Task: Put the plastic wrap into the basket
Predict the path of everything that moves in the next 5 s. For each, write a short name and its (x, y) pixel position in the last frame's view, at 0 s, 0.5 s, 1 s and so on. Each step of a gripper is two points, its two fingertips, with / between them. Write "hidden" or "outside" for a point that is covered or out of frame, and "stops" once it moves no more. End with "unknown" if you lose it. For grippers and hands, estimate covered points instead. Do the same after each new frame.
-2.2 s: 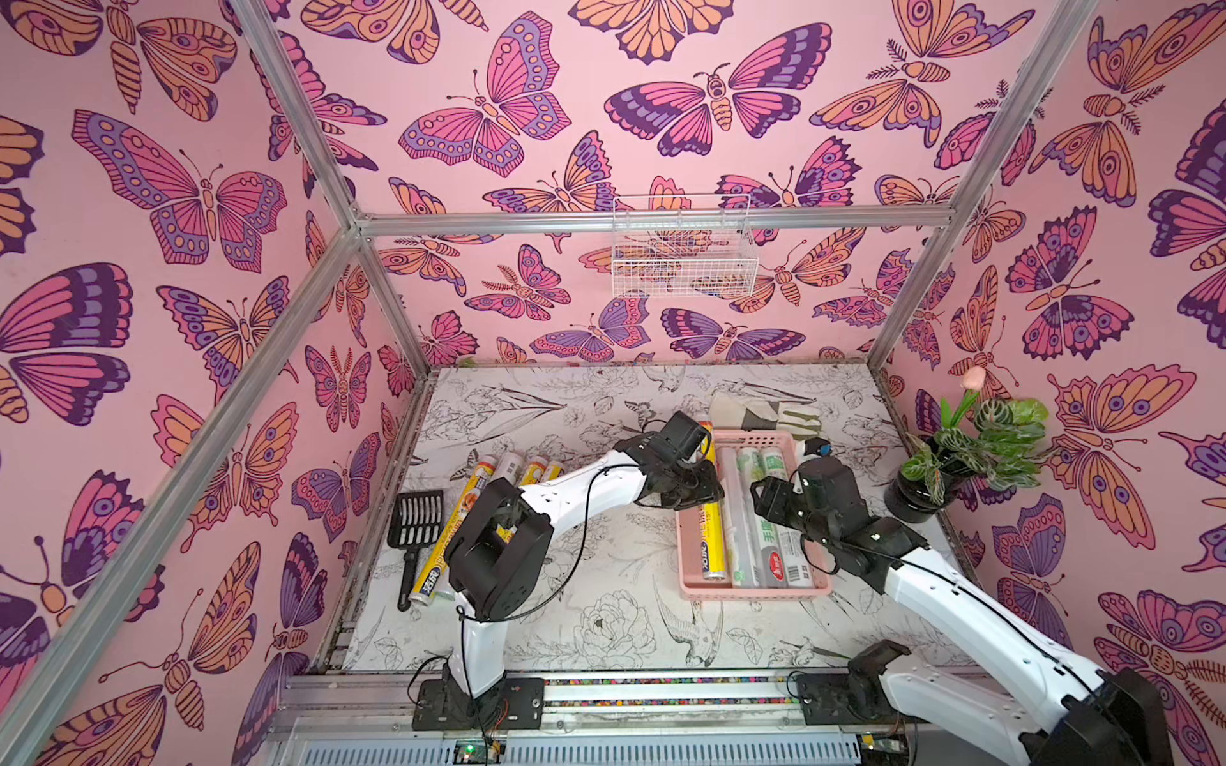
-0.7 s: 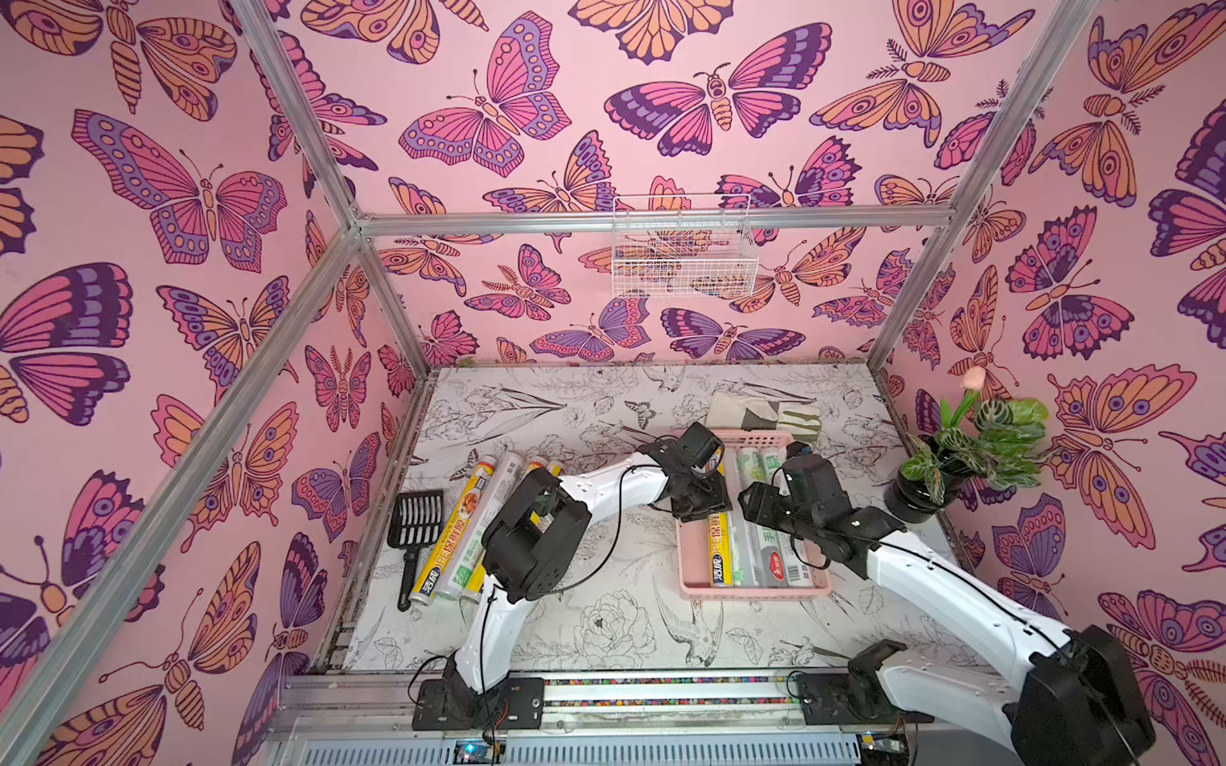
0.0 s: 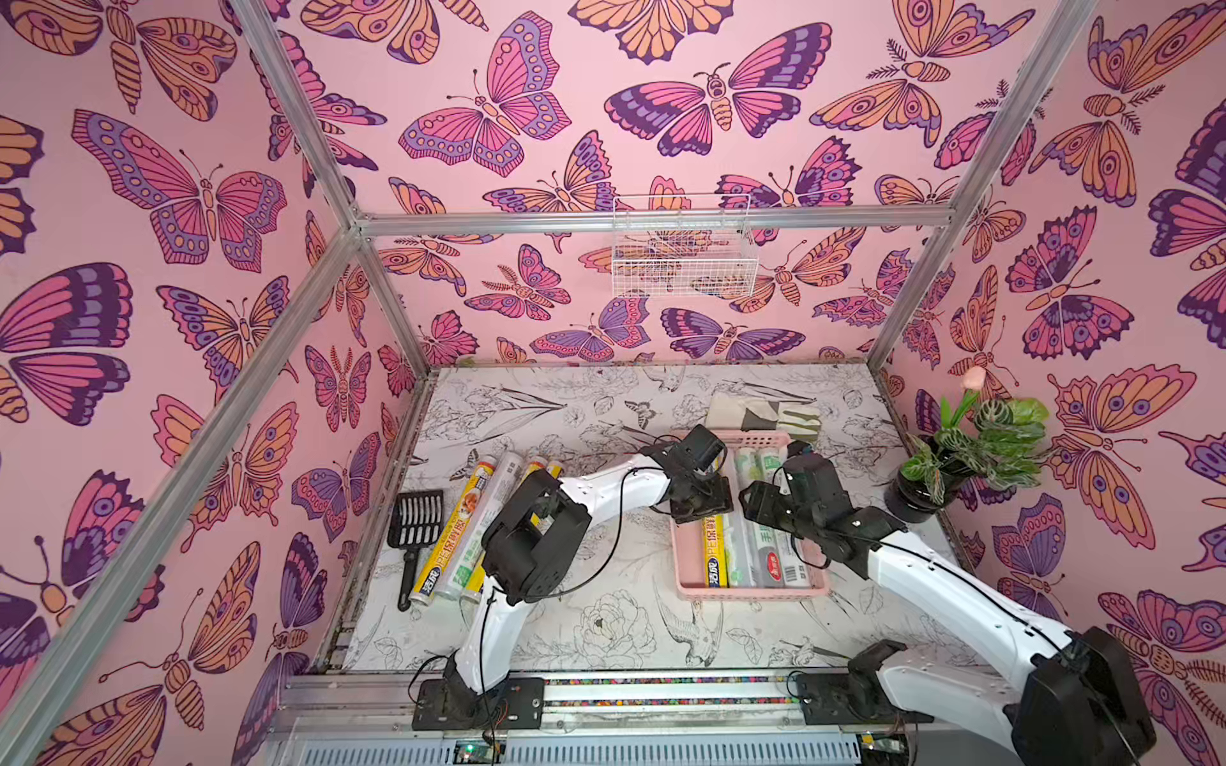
white and green plastic wrap roll: (483, 523) (483, 523) (483, 523) (483, 523) (483, 523) (483, 523) (483, 523) (486, 523) (498, 528) (512, 525) (529, 501)
yellow plastic wrap roll with red label: (525, 532) (525, 532) (525, 532) (525, 532) (525, 532) (525, 532) (525, 532) (527, 533) (544, 539) (570, 545) (602, 550)
yellow plastic wrap roll: (506, 527) (506, 527) (506, 527) (506, 527) (506, 527) (506, 527) (506, 527) (508, 528) (524, 534) (546, 537) (566, 538)
robot's left gripper: (701, 515)/(733, 508) (694, 507)/(726, 500) (679, 487)/(710, 485) (538, 481)/(568, 475) (470, 509)/(504, 504) (471, 510)/(503, 506) (472, 512)/(501, 509) (475, 512)/(504, 509) (482, 517)/(514, 513) (501, 516)/(527, 515) (500, 479)/(527, 478)
robot's right gripper: (740, 495)/(769, 504) (741, 495)/(770, 503) (730, 489)/(756, 496) (659, 475)/(680, 475) (591, 496)/(612, 491) (572, 506)/(592, 500) (573, 507)/(593, 501) (574, 508)/(594, 502) (574, 508)/(594, 502) (577, 510)/(598, 503) (604, 499)/(626, 493)

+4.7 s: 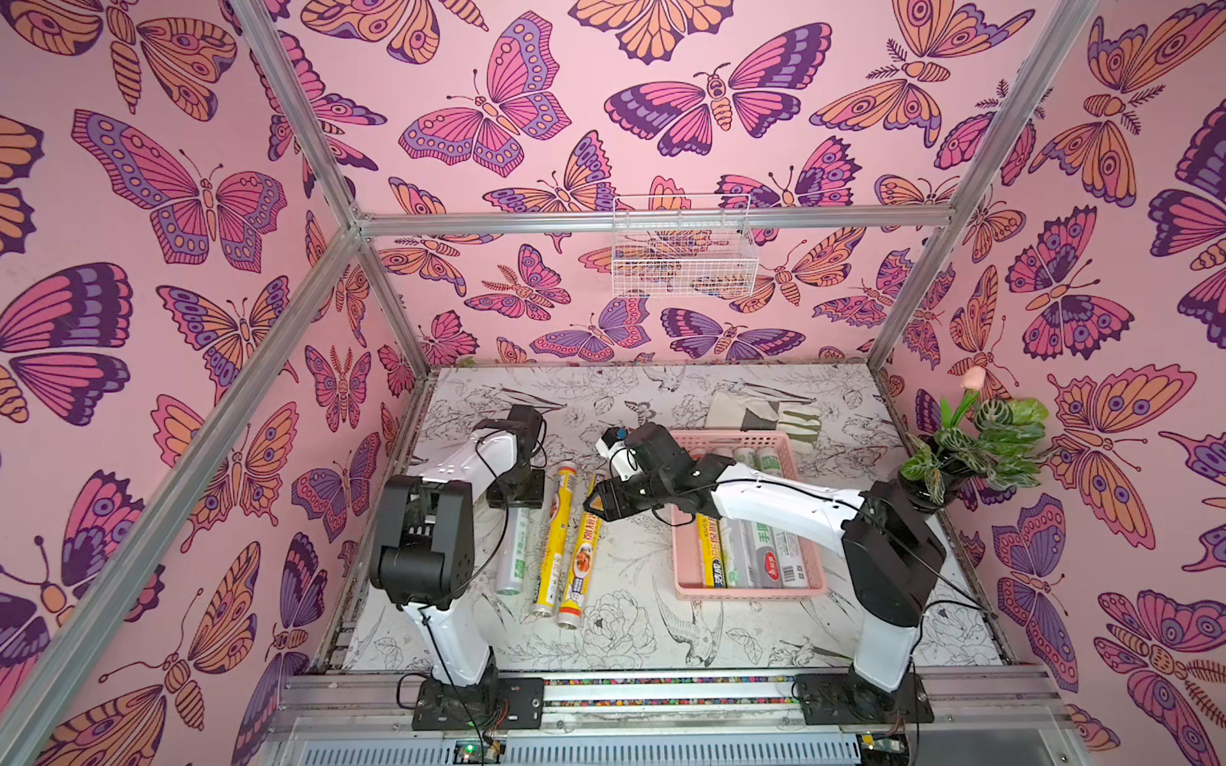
white and green plastic wrap roll: (519, 521) (536, 488) (616, 472) (682, 483) (695, 506) (695, 515) stops
yellow plastic wrap roll with red label: (582, 548) (615, 552) (636, 555) stops
robot's left gripper: (507, 507)/(532, 507) (525, 464)/(551, 462) (609, 456)/(631, 450) (672, 470)/(696, 466) (686, 485)/(711, 482) (686, 498)/(711, 496) (685, 503)/(710, 501) (683, 503)/(712, 501) (673, 489)/(703, 487) (621, 506)/(650, 506) (625, 538)/(658, 538)
robot's right gripper: (585, 507)/(605, 500) (627, 490)/(650, 485) (687, 469)/(713, 468) (728, 471)/(756, 475) (733, 479)/(762, 484) (729, 485)/(758, 489) (728, 487)/(758, 491) (727, 489)/(756, 494) (717, 494)/(742, 499) (723, 477)/(749, 482) (694, 501)/(716, 501)

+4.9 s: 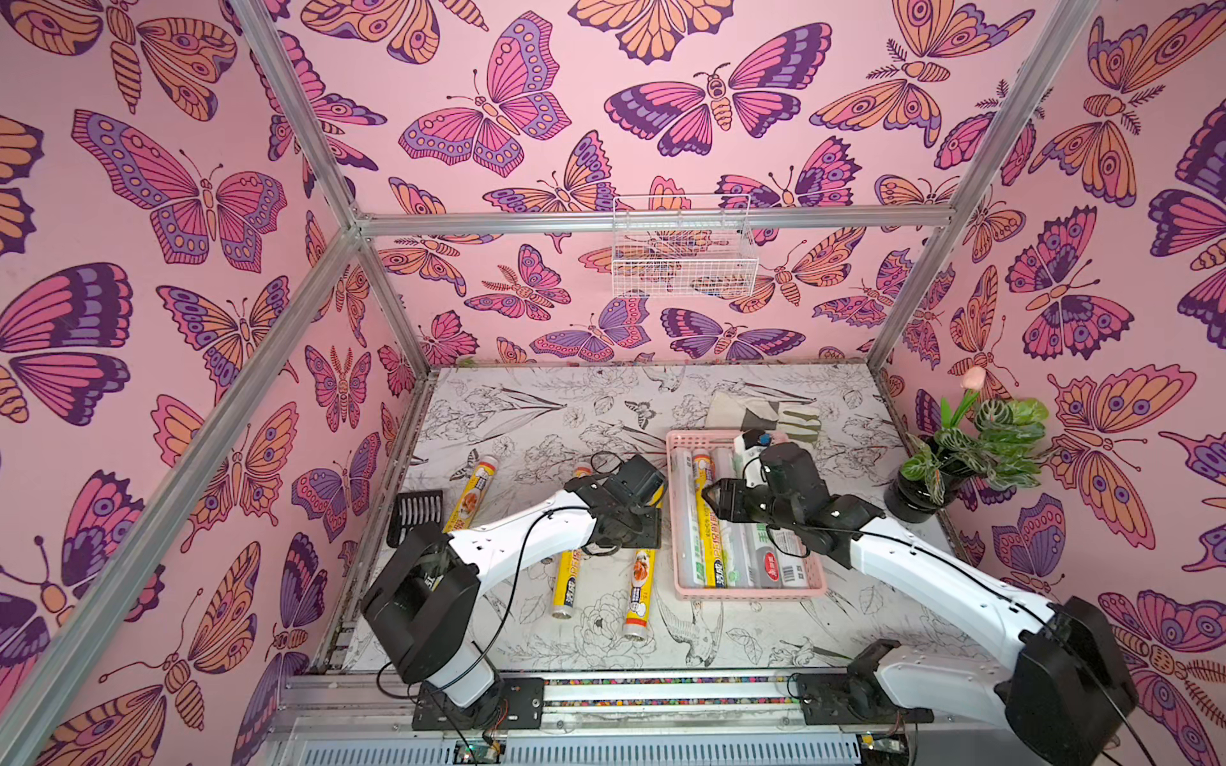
yellow plastic wrap roll with red label: (644, 557) (644, 557) (638, 557) (634, 540) (707, 469) (755, 494) (768, 499) (770, 504) (770, 509) stops
robot's left gripper: (624, 533)/(656, 534) (626, 548)/(659, 548) (627, 552)/(654, 552) (626, 531)/(647, 530) (701, 466)/(720, 462) (751, 493)/(769, 486) (763, 499)/(781, 491) (766, 498)/(783, 491) (763, 512)/(782, 504) (760, 514)/(783, 505) (713, 475)/(740, 474)
robot's right gripper: (702, 493)/(725, 494) (690, 504)/(713, 504) (691, 506)/(714, 505) (701, 494)/(726, 493) (757, 471)/(786, 478) (781, 486)/(808, 498) (786, 497)/(812, 507) (786, 499)/(813, 509) (792, 495)/(821, 506) (792, 495)/(821, 505) (764, 477)/(787, 483)

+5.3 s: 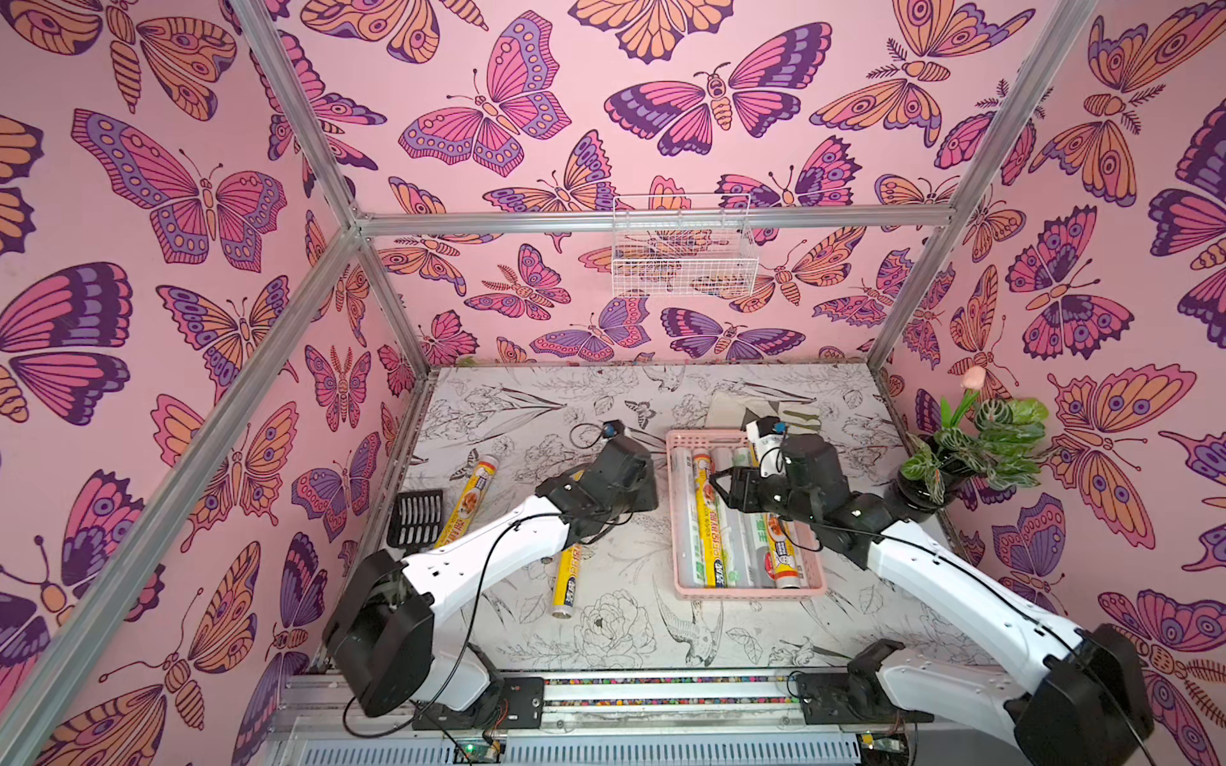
yellow plastic wrap roll: (571, 540) (571, 540) (571, 540) (574, 536) (580, 527) (670, 460) (728, 502) (739, 508) stops
robot's left gripper: (627, 486)/(656, 483) (557, 527)/(587, 519) (554, 549)/(585, 545) (556, 542)/(582, 541) (571, 530)/(591, 529) (664, 468)/(684, 466) (724, 509)/(742, 504) (736, 515)/(753, 508) (741, 518)/(757, 510) (741, 518)/(760, 509) (730, 513)/(751, 504)
robot's right gripper: (710, 479)/(733, 479) (642, 494)/(665, 488) (631, 506)/(653, 499) (629, 509)/(652, 501) (647, 502)/(671, 494) (709, 479)/(738, 478) (746, 480)/(777, 484) (751, 481)/(782, 485) (761, 490)/(791, 499) stops

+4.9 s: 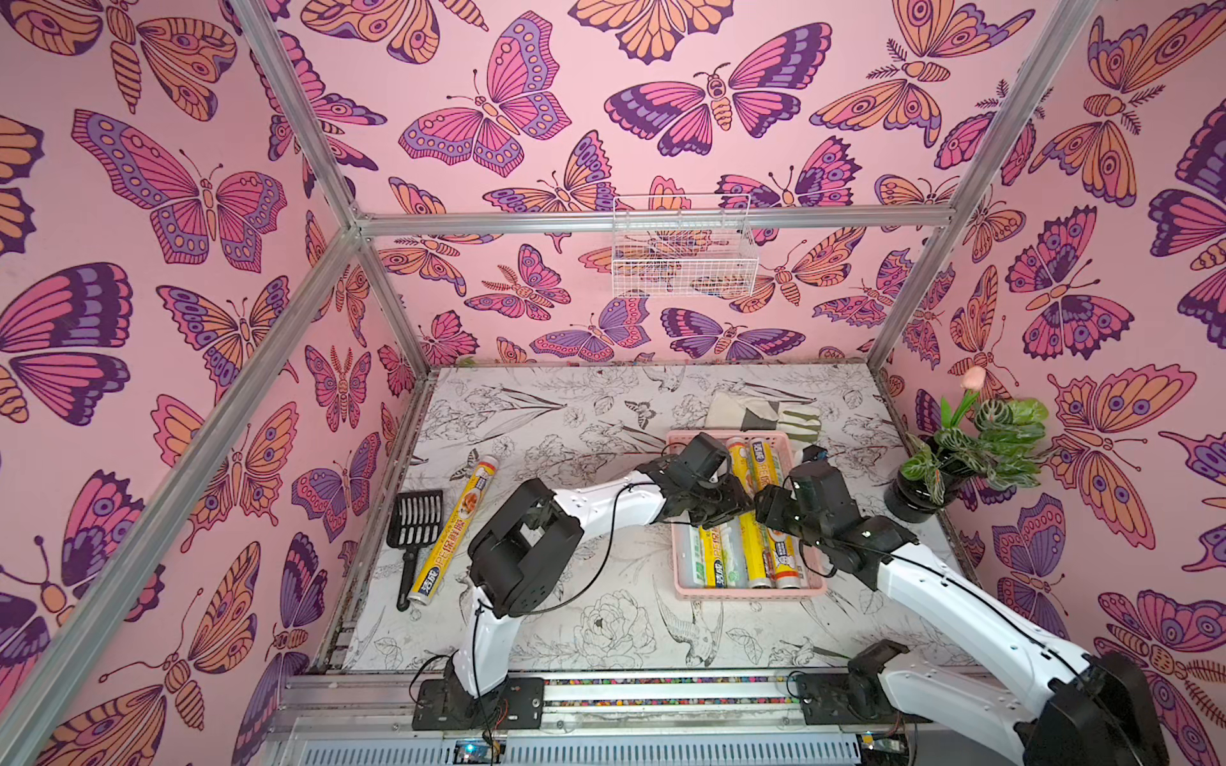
yellow plastic wrap roll with red lettering: (454, 530) (454, 530) (454, 530) (454, 530) (454, 530) (458, 530) (472, 529) (495, 523) (521, 506) (573, 471) (631, 458)
robot's left gripper: (734, 516)/(754, 507) (665, 476)/(689, 472) (516, 491)/(553, 485) (449, 520)/(489, 507) (446, 520)/(483, 508) (450, 515)/(485, 507) (471, 518)/(500, 510) (482, 521)/(508, 514) (512, 499)/(533, 496) (565, 457)/(584, 451) (624, 446)/(643, 440)
robot's right gripper: (756, 497)/(784, 506) (720, 472)/(743, 477) (646, 482)/(667, 479) (605, 498)/(625, 492) (600, 501)/(619, 494) (601, 504)/(621, 495) (604, 510)/(624, 502) (609, 512)/(629, 504) (635, 497)/(658, 489) (673, 476)/(700, 471) (712, 461)/(743, 459)

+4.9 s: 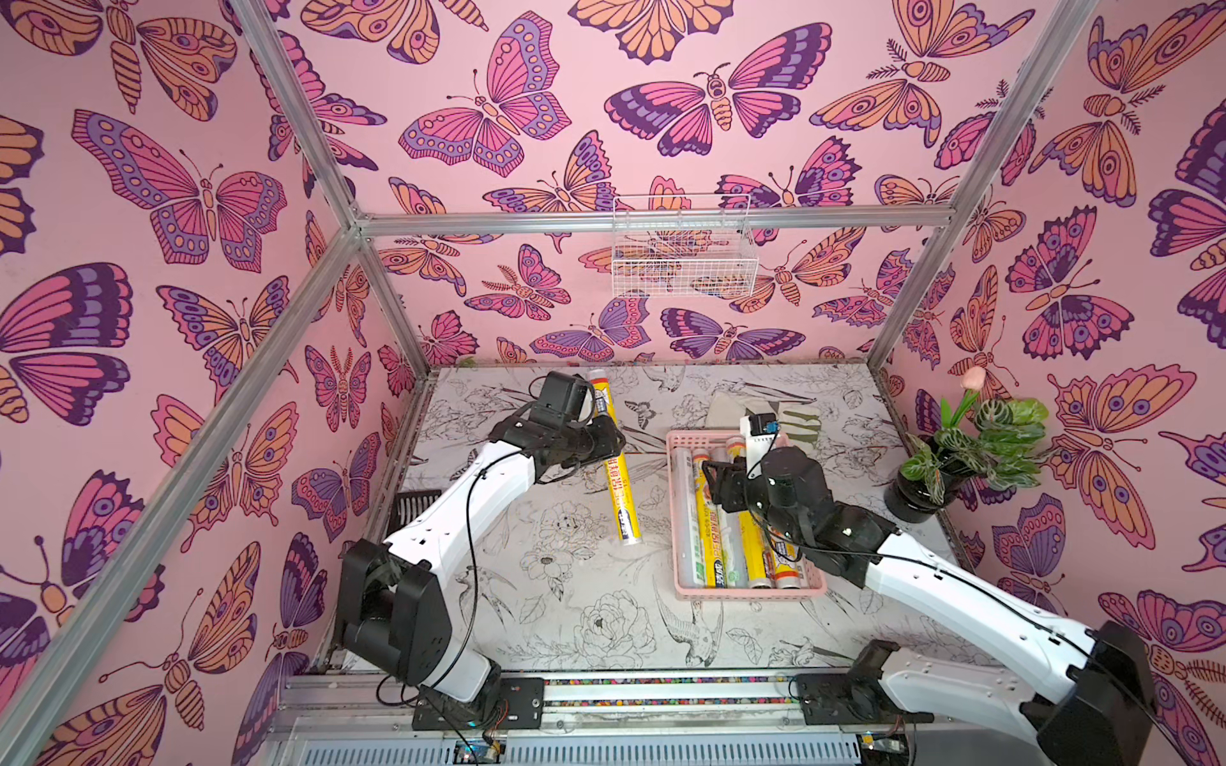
pink plastic basket: (743, 511) (743, 511) (743, 511) (743, 511) (743, 511) (743, 511) (743, 511) (743, 511) (743, 511) (730, 509) (680, 511)
yellow plastic wrap roll: (707, 519) (707, 519) (707, 519) (707, 519) (707, 519) (706, 519) (705, 519) (705, 519) (705, 519) (693, 517) (647, 517)
white and green plastic wrap roll: (688, 517) (688, 517) (688, 517) (688, 517) (688, 517) (688, 517) (688, 517) (688, 517) (688, 517) (678, 515) (632, 517)
yellow plastic wrap roll with red label: (776, 513) (776, 513) (776, 513) (776, 513) (776, 513) (776, 513) (776, 513) (775, 513) (774, 513) (760, 509) (713, 513)
yellow plastic wrap roll: (747, 513) (747, 513) (747, 513) (747, 513) (747, 513) (747, 513) (747, 513) (747, 513) (747, 513) (734, 511) (688, 513)
yellow plastic wrap roll with red lettering: (615, 456) (674, 465) (694, 473) (700, 480) (704, 487) (707, 496) (712, 507) (715, 512) (717, 513) (705, 511) (659, 513)
pale green plastic wrap roll: (730, 517) (730, 517) (730, 517) (730, 517) (730, 517) (730, 517) (730, 517) (730, 517) (730, 517) (718, 515) (672, 517)
green plastic wrap roll with red label: (759, 517) (759, 517) (759, 517) (759, 517) (759, 517) (759, 517) (759, 517) (759, 517) (759, 517) (747, 515) (699, 517)
green plastic wrap roll with white label: (782, 517) (782, 517) (782, 517) (782, 517) (782, 517) (782, 517) (782, 517) (782, 517) (782, 517) (770, 515) (722, 517)
robot's left gripper: (606, 447)/(624, 441) (666, 455)/(684, 450) (687, 461)/(705, 455) (693, 468)/(710, 461) (694, 479)/(711, 472) (702, 479)/(718, 472) (707, 494)/(724, 487) (705, 505)/(726, 497) (704, 503)/(726, 495) (688, 485)/(712, 479) (612, 462)/(637, 455)
robot's right gripper: (704, 464)/(733, 461) (723, 456)/(754, 457) (728, 461)/(758, 464) (723, 470)/(753, 474) (722, 474)/(752, 477) (723, 474)/(753, 477) (728, 469)/(759, 474) (747, 463)/(779, 471) (777, 485)/(807, 499) (754, 484)/(779, 497) (711, 490)/(737, 500)

